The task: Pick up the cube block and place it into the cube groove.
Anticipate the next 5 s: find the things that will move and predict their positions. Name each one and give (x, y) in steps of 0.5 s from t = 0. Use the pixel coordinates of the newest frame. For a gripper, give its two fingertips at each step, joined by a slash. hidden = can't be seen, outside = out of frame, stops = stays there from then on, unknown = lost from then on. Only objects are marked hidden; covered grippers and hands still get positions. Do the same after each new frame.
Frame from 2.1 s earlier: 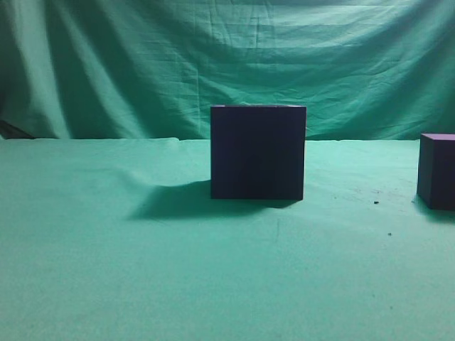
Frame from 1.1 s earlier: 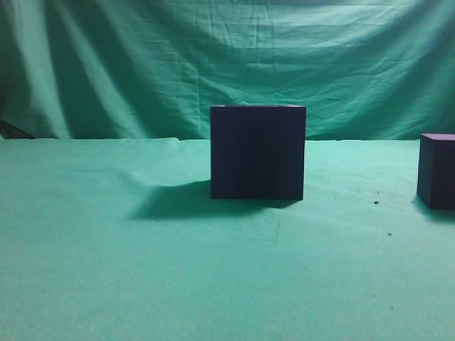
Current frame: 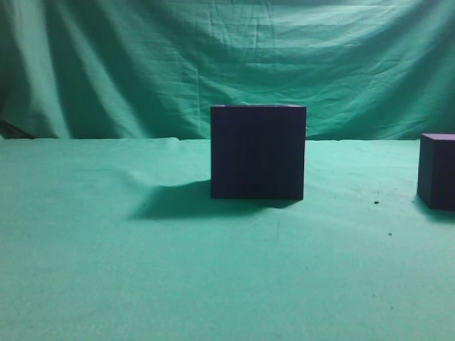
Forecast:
small purple cube: (454, 170) (454, 170) (454, 170) (454, 170) (454, 170) (454, 170) (443, 138) (431, 105) (377, 20) (283, 10) (262, 44)
robot gripper: outside outside outside (408, 88)/(454, 91) (409, 113)/(454, 115) (409, 138)/(454, 141) (402, 117)/(454, 121) (394, 94)/(454, 98) (356, 19)/(429, 24) outside (224, 33)/(298, 40)

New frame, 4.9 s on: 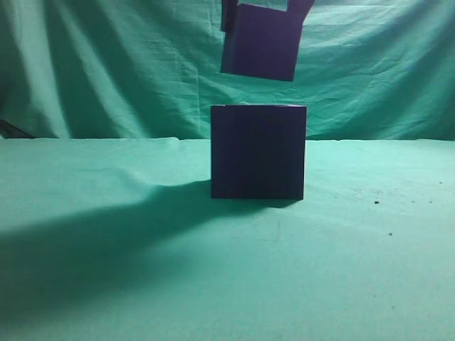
small purple cube: (262, 43) (263, 51) (264, 60) (263, 71) (261, 72) (257, 76) (264, 80) hidden hidden hidden hidden
robot gripper: (224, 31)/(298, 38) (226, 41)/(297, 47) (228, 50)/(297, 56) (228, 63)/(296, 68) (226, 63)/(295, 69) (221, 67)/(290, 73) (228, 70)/(296, 74) outside outside outside outside

